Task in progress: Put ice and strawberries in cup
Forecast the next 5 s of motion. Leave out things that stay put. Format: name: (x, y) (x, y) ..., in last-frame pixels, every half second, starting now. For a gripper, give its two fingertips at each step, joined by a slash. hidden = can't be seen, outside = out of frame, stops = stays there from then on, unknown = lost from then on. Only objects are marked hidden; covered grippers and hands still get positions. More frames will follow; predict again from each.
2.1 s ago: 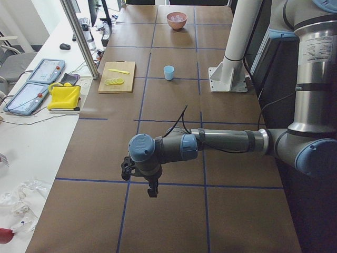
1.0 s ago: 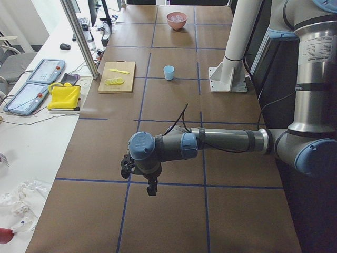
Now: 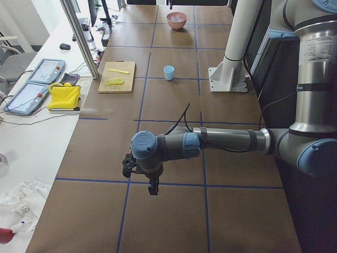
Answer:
first clear ice cube: (174, 19) (174, 19) (174, 19) (174, 19) (174, 19) (174, 19) (173, 18) (172, 17) (169, 11) (166, 17) (164, 37)
robot's right gripper: (170, 8)/(167, 4) (171, 13)/(168, 9) (172, 16)/(169, 12) (173, 17)/(170, 14) (173, 17)/(171, 14) (173, 17)/(171, 15) (173, 17)/(172, 16) (172, 14)/(171, 13) (170, 6)/(169, 5) (161, 10)/(160, 9) (158, 33)/(158, 32)

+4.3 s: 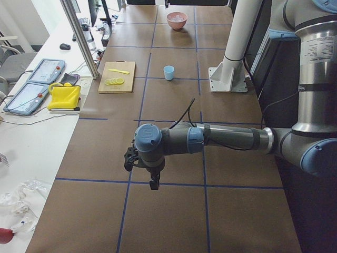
first clear ice cube: (166, 8) (165, 28) (163, 48) (164, 57) (166, 62) (168, 67) hidden hidden hidden hidden hidden
robot's left gripper: (158, 185)/(160, 165) (158, 185)/(160, 165) (158, 186)/(160, 166) (158, 185)/(160, 165) (158, 185)/(160, 165) (157, 185)/(160, 165) (157, 184)/(159, 164) (157, 183)/(159, 163) (156, 180)/(158, 160) (157, 175)/(159, 156) (157, 175)/(159, 155)
robot's right gripper: (164, 7)/(164, 6) (157, 22)/(157, 21) (161, 46)/(161, 44) (164, 61)/(165, 60) (167, 65)/(167, 64) (167, 66)/(167, 64) (167, 67)/(168, 62) (168, 62)/(169, 55) (169, 43)/(168, 37) (169, 29)/(167, 23) (171, 15)/(167, 9)

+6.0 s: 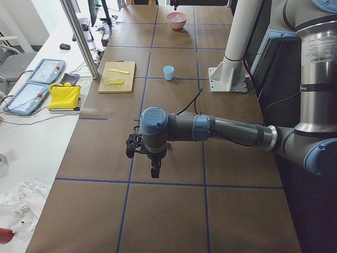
robot's right gripper: (175, 9)/(172, 5) (176, 10)/(174, 7) (176, 11)/(174, 8) (177, 14)/(175, 11) (177, 15)/(175, 12) (177, 15)/(175, 12) stops

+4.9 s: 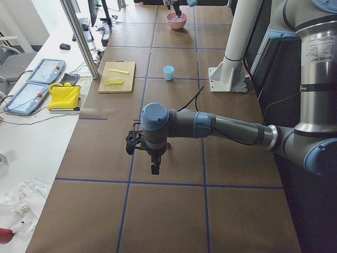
second clear ice cube: (180, 18) (180, 18) (179, 18) (179, 16) (174, 15) (167, 14) (161, 18) (162, 37) (163, 55) (166, 65) (169, 68)
robot's right gripper: (179, 17)/(177, 14) (179, 17)/(177, 14) (179, 16)/(177, 14) (178, 16)/(177, 14) (177, 9)/(176, 8) (169, 6)/(168, 5) (159, 16)/(158, 15) (159, 37)/(159, 35) (163, 59)/(163, 57) (166, 66)/(166, 64) (169, 68)/(169, 66)

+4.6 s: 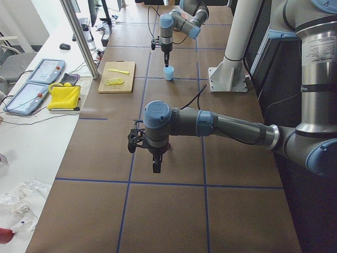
robot's left gripper: (158, 170)/(159, 150) (158, 169)/(159, 150) (158, 169)/(159, 150) (157, 168)/(159, 149) (157, 167)/(159, 148) (157, 166)/(159, 147) (158, 166)/(160, 147) (158, 165)/(160, 146) stops
robot's right gripper: (166, 66)/(166, 64) (169, 68)/(169, 66) (169, 68)/(169, 64) (166, 60)/(166, 53) (162, 40)/(162, 34) (166, 24)/(164, 20) (174, 17)/(171, 12) (177, 16)/(175, 11) (178, 17)/(176, 12) stops

